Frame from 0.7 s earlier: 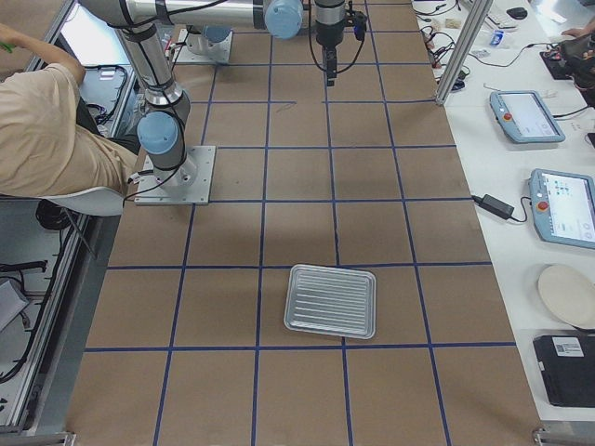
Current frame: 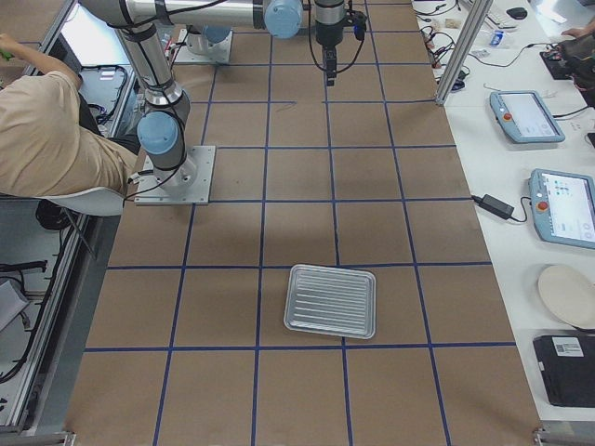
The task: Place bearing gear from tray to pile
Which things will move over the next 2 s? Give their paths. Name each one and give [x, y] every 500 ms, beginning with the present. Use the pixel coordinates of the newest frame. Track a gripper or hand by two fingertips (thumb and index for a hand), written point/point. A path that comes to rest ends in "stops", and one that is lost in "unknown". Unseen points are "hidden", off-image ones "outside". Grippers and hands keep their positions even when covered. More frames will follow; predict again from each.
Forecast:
green-handled reacher stick: [4, 54] [19, 38] [34, 22] [43, 20] [45, 26]
human hand on the left: outside outside [59, 8]/[56, 5] [59, 18]/[55, 14] [59, 28]/[54, 25]
robot's left gripper: outside/[301, 6] outside outside outside outside/[325, 1]

